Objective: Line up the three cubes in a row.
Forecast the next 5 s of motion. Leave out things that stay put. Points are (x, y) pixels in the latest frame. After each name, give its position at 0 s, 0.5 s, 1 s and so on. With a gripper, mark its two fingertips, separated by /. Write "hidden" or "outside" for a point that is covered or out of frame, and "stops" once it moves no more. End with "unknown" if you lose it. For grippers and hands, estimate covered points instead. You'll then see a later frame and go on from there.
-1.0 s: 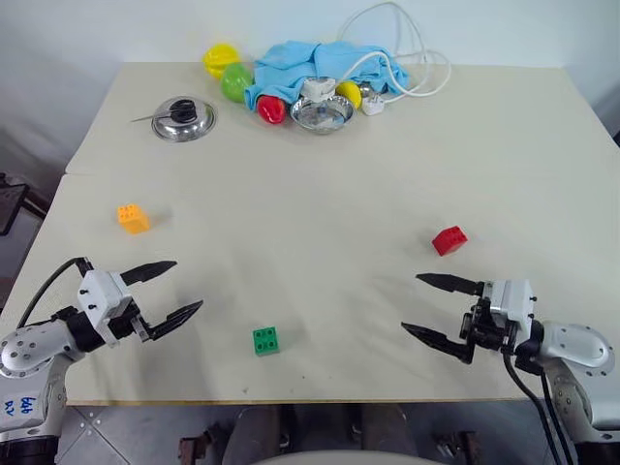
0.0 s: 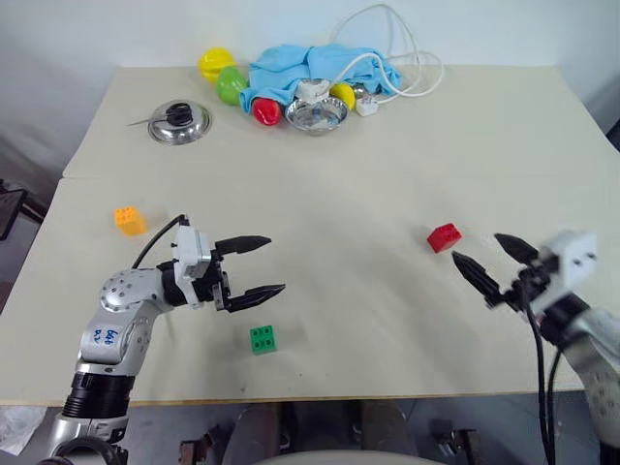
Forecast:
red cube: (444, 237) (449, 240) (410, 252) (381, 246) (377, 246) (375, 245) (378, 246) (384, 247) (386, 247) (389, 248) (379, 245)
green cube: (263, 339) (265, 340) (263, 340) (261, 341) (261, 343) (260, 341) (262, 342) (271, 330) (309, 249) (321, 246) (311, 243)
orange cube: (130, 221) (133, 219) (128, 221) (125, 222) (126, 222) (125, 221) (127, 221) (135, 217) (139, 215) (142, 213) (128, 220)
left gripper: (272, 240)/(286, 286) (268, 240)/(283, 287) (261, 239)/(277, 285) (248, 247)/(267, 291) (203, 265)/(226, 306) (121, 315)/(142, 353) (240, 320)/(246, 375) (270, 318)/(278, 342) (306, 236)/(315, 258) (320, 233)/(325, 254) (296, 210)/(299, 250)
right gripper: (494, 234)/(451, 252) (467, 229)/(440, 239) (406, 235)/(401, 258) (373, 233)/(376, 256) (383, 228)/(390, 276) (387, 281)/(395, 341) (416, 285)/(421, 341) (425, 293)/(424, 350) (464, 240)/(436, 283) (460, 248)/(430, 290) (433, 247)/(409, 293)

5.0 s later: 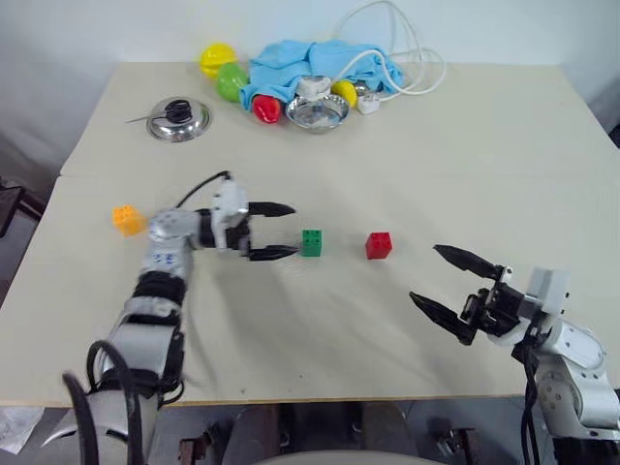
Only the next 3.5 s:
orange cube: (128, 220) (138, 215) (140, 213) (139, 214) (162, 215) (225, 228) (251, 242) (251, 242)
left gripper: (296, 210)/(299, 250) (108, 271)/(154, 285) (88, 262)/(135, 255) (106, 222)/(152, 215) (151, 203)/(185, 206) (237, 219)/(245, 236) (263, 230)/(265, 256) (261, 226)/(262, 263)
right gripper: (433, 247)/(409, 293) (382, 234)/(368, 284) (373, 241)/(365, 293) (369, 243)/(362, 294) (375, 247)/(364, 298) (403, 260)/(390, 312) (422, 267)/(407, 319) (421, 265)/(406, 318)

